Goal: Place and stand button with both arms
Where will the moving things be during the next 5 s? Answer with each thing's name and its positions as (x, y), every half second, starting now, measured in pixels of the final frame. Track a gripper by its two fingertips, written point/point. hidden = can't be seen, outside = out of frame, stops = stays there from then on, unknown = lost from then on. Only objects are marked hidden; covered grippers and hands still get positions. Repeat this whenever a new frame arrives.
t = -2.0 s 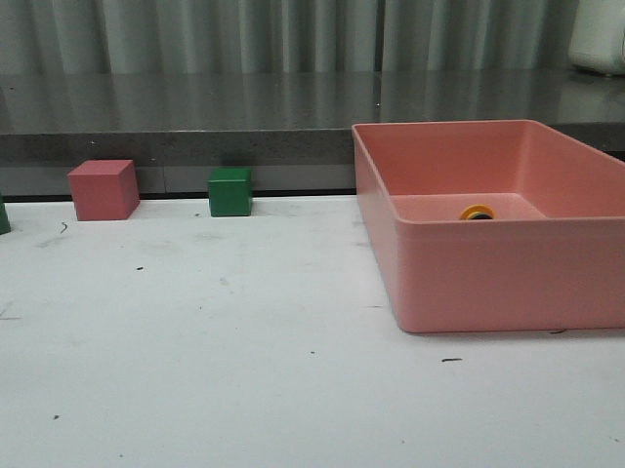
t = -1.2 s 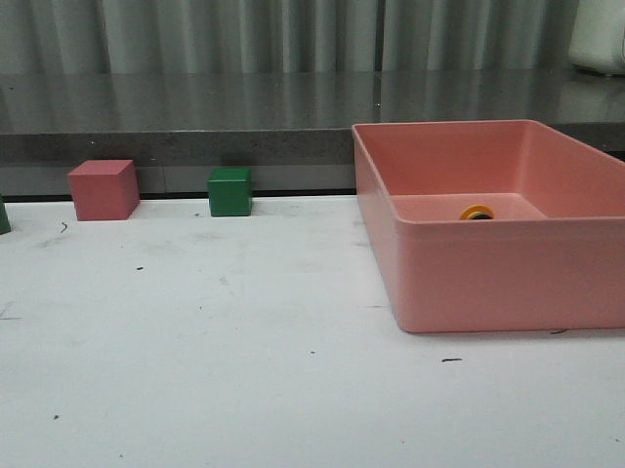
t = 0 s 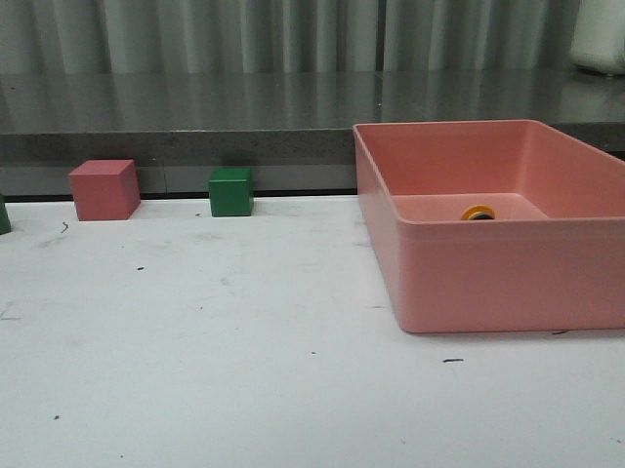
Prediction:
yellow-capped push button: (491, 237) (491, 237) (491, 237) (491, 237) (491, 237) (493, 237) (499, 216) (474, 119) (267, 93) (140, 207) (154, 275)
robot's right gripper: outside outside outside (602, 53)/outside (481, 167)/(551, 171) (463, 250)/(524, 253) (477, 256)/(513, 258) (483, 103)/(521, 109) (227, 82)/(272, 93) (98, 233)/(147, 238) (130, 301)/(174, 307)

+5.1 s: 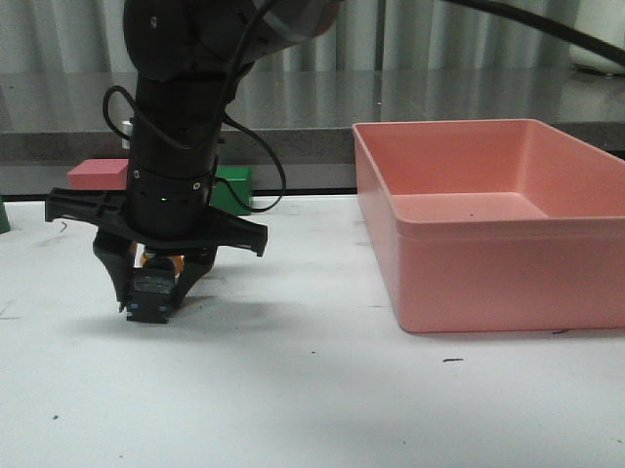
robot's left gripper: outside outside outside outside outside outside outside outside/(42, 57) (92, 227)/(179, 211) (120, 275)/(197, 270) (112, 302)/(184, 298)
robot's right gripper: (127, 302)/(171, 308) (106, 187)/(153, 197) (190, 80)/(190, 80) outside outside outside stops

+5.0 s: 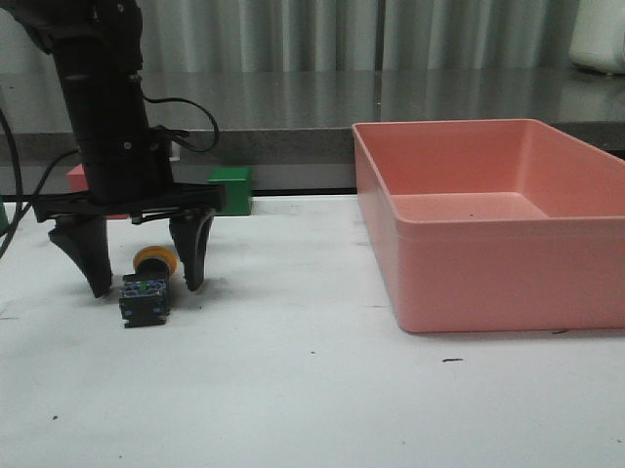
yellow-capped push button: (147, 287) (139, 258) (133, 185) (116, 154) (100, 173) (106, 239) (102, 268) stops
robot's left gripper: (114, 303)/(183, 299) (140, 274)/(170, 272) (152, 170)/(180, 169) (99, 132)/(128, 132) (105, 177)/(132, 179) (114, 258)/(140, 259) (103, 272)/(134, 273) (92, 274)/(146, 277) (78, 123)/(136, 123) outside outside

